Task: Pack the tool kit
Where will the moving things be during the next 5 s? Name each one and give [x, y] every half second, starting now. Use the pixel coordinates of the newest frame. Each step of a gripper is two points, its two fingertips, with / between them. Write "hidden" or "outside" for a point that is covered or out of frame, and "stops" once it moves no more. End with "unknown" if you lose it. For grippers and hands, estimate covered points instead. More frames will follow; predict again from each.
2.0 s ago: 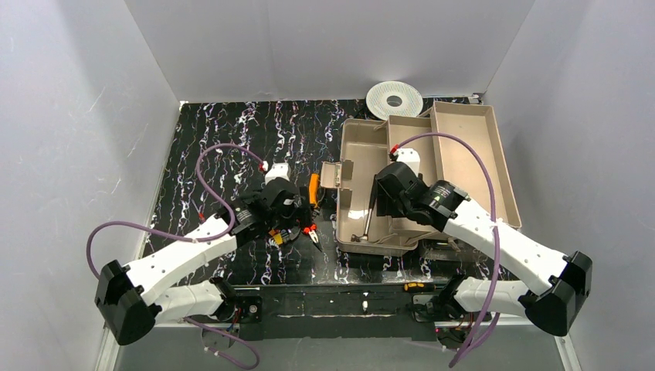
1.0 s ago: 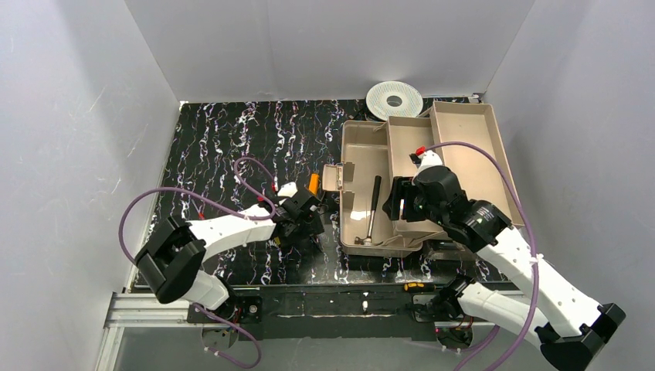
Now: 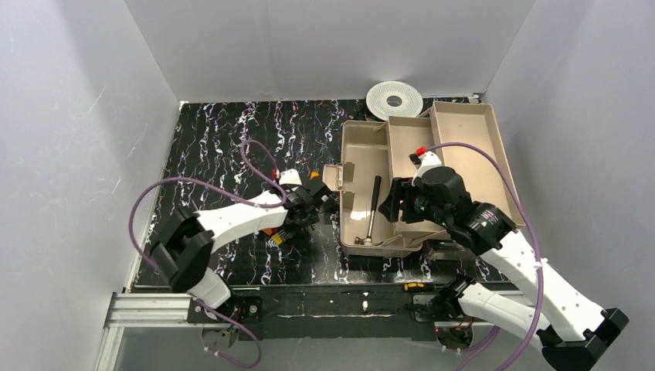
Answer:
red and black pliers: hidden [304, 178] [345, 177] [368, 189] [378, 199] [374, 213] stops
claw hammer: hidden [276, 213] [276, 213] [276, 213] [276, 213] [276, 213] [276, 213] [276, 213] [276, 213] [283, 206] [307, 195]
robot's left gripper: [297, 224]/[308, 221] [294, 195]/[306, 193] [341, 186]/[352, 186] [364, 204]/[375, 205] [365, 206]/[382, 207] [305, 182]/[337, 182] [248, 202]/[270, 192] [256, 206]/[270, 199] [267, 203]/[269, 202] [277, 181]/[280, 180] [332, 174]/[334, 173]
robot's right gripper: [380, 206]/[400, 204] [384, 204]/[404, 203] [406, 196]/[426, 197] [407, 196]/[427, 198] [409, 197]/[430, 199] [409, 197]/[429, 199] [403, 200]/[423, 201] [405, 202]/[425, 204] [404, 204]/[424, 206] [402, 204]/[422, 206] [358, 218]/[371, 212]

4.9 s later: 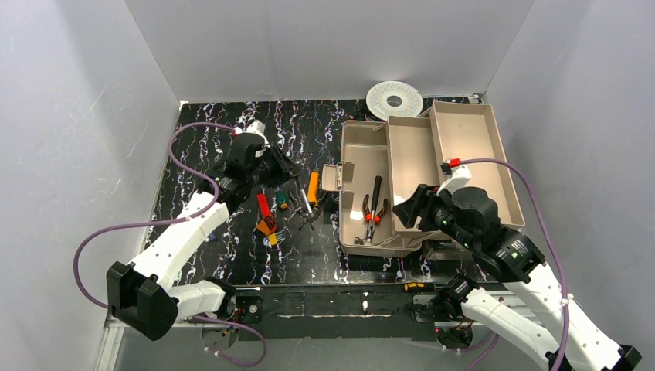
claw hammer: [301, 194] [332, 202] [354, 207] [391, 190] [411, 189] stops
hex key set in orange holder: [266, 228] [266, 228] [266, 228] [266, 228] [266, 228] [266, 228] [266, 228] [266, 226] [262, 207] [287, 200] [325, 196]
robot's left gripper: [298, 171]/[301, 170] [347, 179]/[349, 179] [360, 185]/[361, 185] [309, 179]/[335, 178] [257, 214]/[287, 206] [248, 230]/[276, 219] [256, 230]/[282, 218] [255, 233]/[280, 220] [259, 226]/[276, 217] [279, 208]/[294, 199] [313, 194]/[323, 182]
robot's right gripper: [393, 206]/[411, 206] [350, 218]/[362, 212] [350, 206]/[351, 205] [389, 190]/[391, 190] [418, 181]/[420, 180] [410, 188]/[429, 184] [404, 178]/[435, 175] [398, 179]/[430, 175] [395, 179]/[426, 175] [355, 200]/[378, 194] [326, 208]/[345, 194]

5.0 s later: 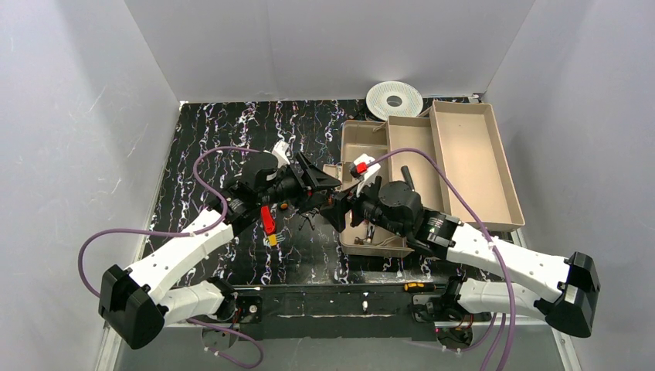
hex key set in orange holder: [327, 196] [333, 191] [341, 190] [384, 174] hidden hidden hidden hidden hidden hidden hidden
red utility knife: [267, 216] [267, 216] [267, 216] [267, 216] [267, 216] [267, 216] [267, 216] [267, 216] [267, 216] [273, 208] [315, 193]
robot's left gripper: [330, 196]/[339, 183] [336, 192]/[345, 179] [335, 197]/[348, 178] [294, 191]/[314, 175] [276, 205]/[302, 194] [268, 208]/[295, 200] [260, 217]/[287, 207] [257, 216]/[280, 207] [264, 225]/[278, 219] [272, 219]/[281, 216] [321, 202]/[326, 205]
robot's right gripper: [321, 209]/[341, 192] [329, 198]/[337, 192] [342, 192]/[342, 192] [371, 189]/[371, 189] [423, 170]/[423, 170] [419, 167]/[419, 167] [404, 169]/[423, 164] [396, 164]/[417, 161] [394, 173]/[413, 171] [383, 182]/[401, 181] [341, 184]/[356, 183]

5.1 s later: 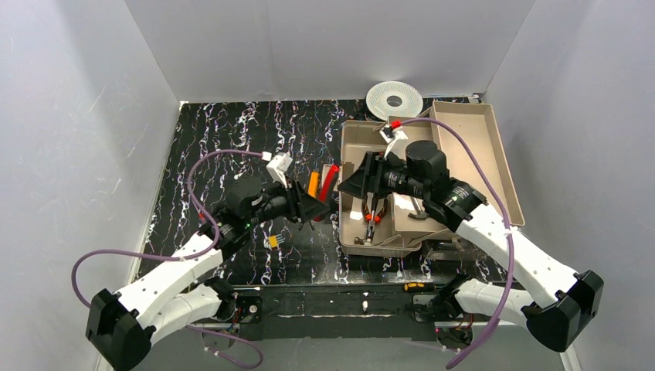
red utility knife: [325, 190] [345, 187] [353, 182] [363, 182] [390, 182] [416, 182] [433, 181] stops
stubby green screwdriver: hidden hidden hidden hidden hidden hidden [281, 200] [281, 200] [281, 200] [306, 197] [335, 195]
robot's left gripper: [323, 204]/[329, 206] [343, 207]/[344, 210] [350, 206]/[348, 207] [348, 208]/[347, 215] [309, 204]/[330, 208] [281, 214]/[309, 214] [263, 219]/[292, 216] [266, 207]/[289, 203] [279, 202]/[290, 200] [276, 208]/[284, 206] [321, 197]/[326, 198]
robot's right gripper: [339, 184]/[355, 183] [335, 185]/[347, 180] [339, 190]/[344, 183] [348, 186]/[353, 181] [388, 165]/[401, 164] [416, 172]/[429, 170] [410, 175]/[439, 170] [394, 174]/[423, 169] [388, 176]/[415, 170] [385, 178]/[411, 171] [357, 183]/[376, 177]

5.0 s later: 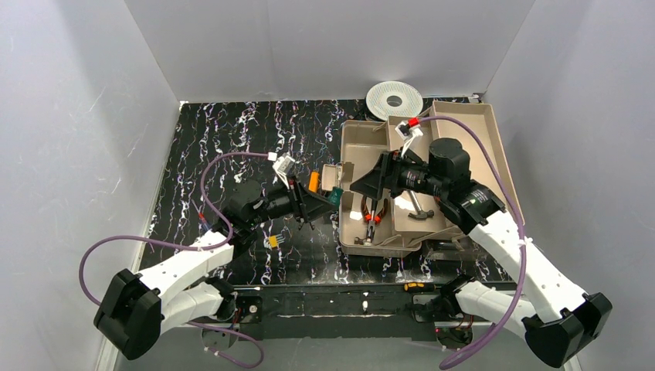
stubby green screwdriver: [335, 195] [339, 199] [342, 203] [348, 207] [365, 206] [363, 216] [351, 224] stops
orange box cutter: [313, 191] [313, 191] [313, 191] [313, 191] [313, 191] [313, 191] [312, 191] [307, 191] [297, 192] [312, 180] [332, 184]
black wire stripper: [302, 210] hidden hidden hidden [302, 210] [302, 210] [302, 210] [301, 211] [293, 216] stops
robot's left gripper: [332, 203]/[335, 206] [343, 208]/[345, 212] [342, 206]/[344, 210] [328, 200]/[338, 217] [289, 206]/[314, 209] [285, 205]/[312, 207] [296, 197]/[316, 199] [302, 196]/[308, 196] [288, 194]/[295, 193] [316, 189]/[319, 190] [336, 205]/[336, 207]
robot's right gripper: [352, 183]/[367, 178] [342, 187]/[356, 184] [339, 195]/[345, 194] [347, 194]/[354, 193] [362, 201]/[372, 199] [356, 208]/[375, 203] [361, 193]/[380, 188] [364, 190]/[383, 186] [358, 191]/[377, 186] [338, 197]/[352, 189] [327, 203]/[339, 189]

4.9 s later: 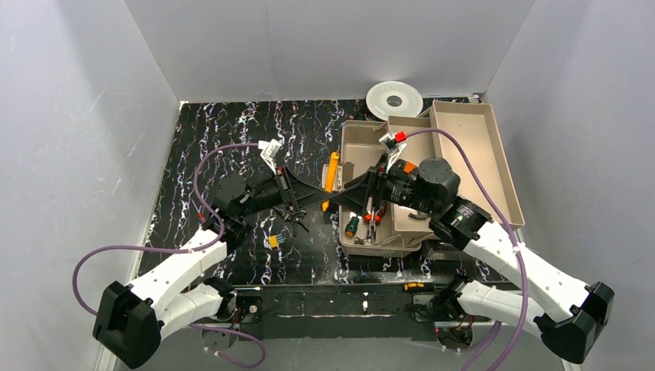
beige cantilever toolbox: [425, 180] [425, 180] [425, 180] [425, 180] [425, 180] [422, 182] [414, 189] [421, 189] [427, 192] [406, 192] [404, 189]
slim black-handled hammer: [372, 211] [372, 211] [372, 211] [372, 211] [372, 211] [369, 212] [359, 215] [367, 215] [375, 215] [351, 221] [350, 221]
red and black pliers: [374, 213] [374, 213] [374, 213] [374, 213] [374, 213] [371, 214] [360, 219] [368, 219] [376, 219] [352, 225] [352, 225]
claw hammer: [412, 195] [412, 195] [412, 195] [412, 195] [412, 195] [410, 197] [401, 204] [410, 203] [418, 204] [392, 206] [391, 203]
hex key set in orange holder: [408, 168] [408, 168] hidden [408, 168] [408, 168] [406, 170] [400, 176] [408, 175] [416, 176] [389, 178] [386, 174]
red utility knife: hidden [437, 181] hidden [437, 181] [437, 181] [435, 183] [426, 191] [435, 191] [443, 193] [417, 192] [414, 187]
stubby green screwdriver: [352, 224] [352, 224] [352, 224] [352, 224] [352, 224] [349, 225] [338, 226] [343, 225] [350, 225] [326, 232] [326, 233]
orange box cutter: [331, 181] [347, 189] [378, 172] hidden hidden [467, 175] [463, 183] [470, 184] [480, 188] [454, 182] [451, 175]
robot's left gripper: [330, 194]/[331, 196] [338, 213]/[337, 215] [335, 212]/[338, 220] [319, 216]/[339, 218] [328, 213]/[352, 216] [341, 215]/[341, 215] [318, 222]/[318, 222] [350, 216]/[350, 216] [335, 219]/[335, 219] [305, 222]/[319, 221] [257, 215]/[281, 205]
robot's right gripper: [332, 196]/[345, 184] [332, 198]/[340, 187] [353, 182]/[360, 178] [457, 145]/[472, 146] [467, 150]/[490, 149] [442, 154]/[477, 153] [415, 157]/[446, 155] [429, 161]/[460, 162] [425, 166]/[449, 166] [417, 161]/[419, 161] [401, 149]/[412, 149]

